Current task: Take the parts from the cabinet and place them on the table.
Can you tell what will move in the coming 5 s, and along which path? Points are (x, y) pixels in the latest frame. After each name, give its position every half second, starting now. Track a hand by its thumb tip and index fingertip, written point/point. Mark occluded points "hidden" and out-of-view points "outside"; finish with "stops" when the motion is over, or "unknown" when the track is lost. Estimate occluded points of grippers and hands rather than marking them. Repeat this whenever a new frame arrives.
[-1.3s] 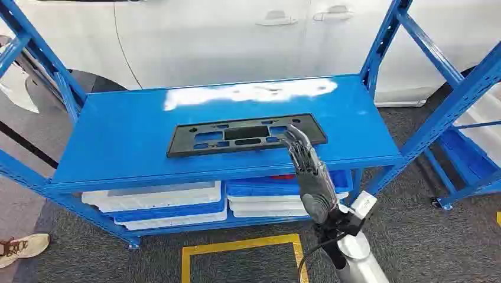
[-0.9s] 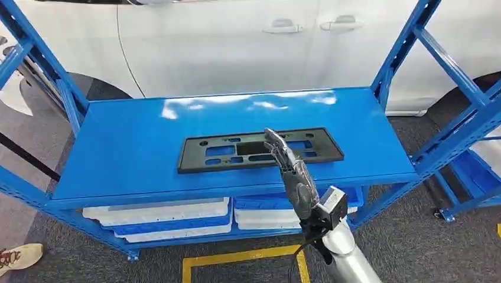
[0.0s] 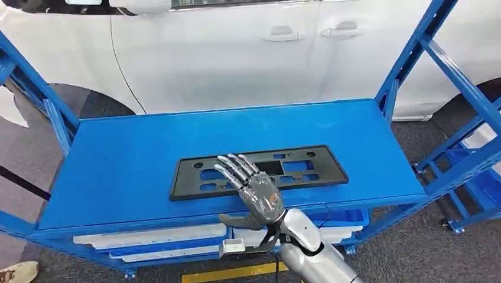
black license plate holder: (258, 172) (258, 173) (258, 175) (258, 176) (260, 165) (265, 160) (278, 154) (283, 151) (257, 134) (292, 122) (314, 145)
right robot hand: (219, 217)/(215, 167) (214, 213)/(206, 170) (210, 209)/(197, 174) (205, 205)/(188, 178) (227, 177)/(214, 149) (245, 167)/(233, 152) (260, 161)/(249, 150) (265, 159)/(255, 149) (259, 148)/(250, 136) (293, 130)/(287, 119) (288, 148)/(289, 141)

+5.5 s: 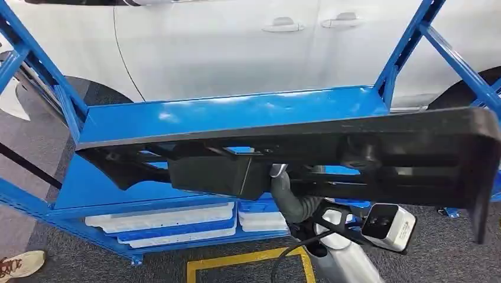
black license plate holder: (305, 161) (313, 193) (317, 205) (316, 200) (315, 198) (315, 212) (312, 222) (301, 222) (280, 213) (259, 205) (215, 165)
right robot hand: (278, 167)/(283, 160) (282, 195)/(284, 184) (286, 205)/(280, 189) (287, 200)/(280, 185) (288, 199)/(279, 183) (291, 213)/(279, 197) (294, 224)/(280, 209) (289, 218)/(275, 204) (269, 202)/(258, 191) (249, 186)/(240, 179) (230, 153)/(220, 145)

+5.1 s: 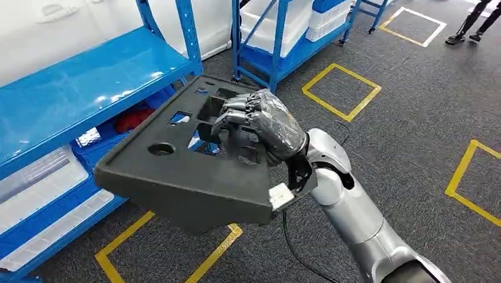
black license plate holder: (200, 149) (188, 155) (282, 149) (289, 154) (297, 159) (305, 163) (310, 164) (311, 162) (309, 160) (311, 159) (314, 162)
right robot hand: (226, 141)/(214, 131) (214, 151)/(201, 144) (256, 158)/(254, 149) (265, 163)/(258, 152) (275, 168)/(262, 155) (288, 172)/(271, 157) (298, 174)/(279, 157) (294, 173)/(277, 157) (293, 171)/(276, 156) (298, 170)/(280, 155) (302, 172)/(283, 157)

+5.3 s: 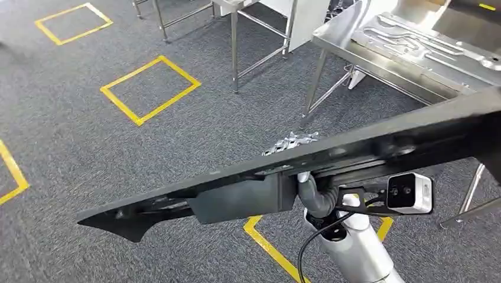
right robot hand: (303, 176)/(283, 160) (299, 175)/(282, 159) (301, 172)/(284, 156) (303, 169)/(286, 154) (305, 166)/(287, 152) (303, 166)/(287, 152) (299, 167)/(286, 153) (298, 168)/(286, 153) (296, 168)/(286, 153) (300, 168)/(289, 153) (306, 168)/(294, 153)

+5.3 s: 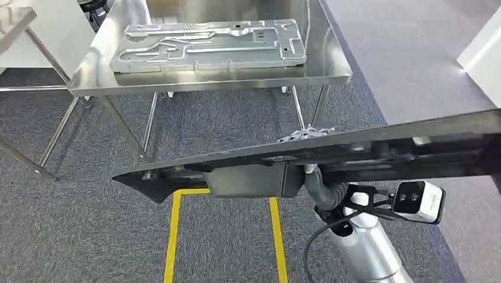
black license plate holder: (325, 160) (326, 162) (327, 165) (328, 167) (331, 167) (332, 169) (341, 152) (346, 121) (325, 54) (300, 39) (272, 100)
right robot hand: (310, 167)/(297, 152) (311, 170)/(299, 155) (312, 172)/(300, 157) (314, 173)/(301, 159) (319, 173)/(304, 158) (320, 175)/(305, 159) (330, 157)/(318, 141) (336, 125)/(327, 109) (314, 59)/(303, 45) (288, 44)/(276, 32) (254, 105)/(242, 96)

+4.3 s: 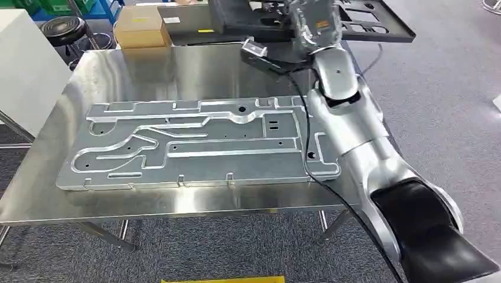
black license plate holder: (312, 14) (283, 76) (265, 131) (261, 135) (249, 136) (254, 131) (258, 127) (254, 113) (249, 95) (248, 79) (239, 65)
right robot hand: (301, 20)/(290, 6) (267, 81)/(256, 71) (243, 135)/(232, 127) (245, 145)/(234, 138) (237, 78)/(230, 41) (326, 138)/(325, 101) (415, 199)/(420, 162) outside outside outside outside

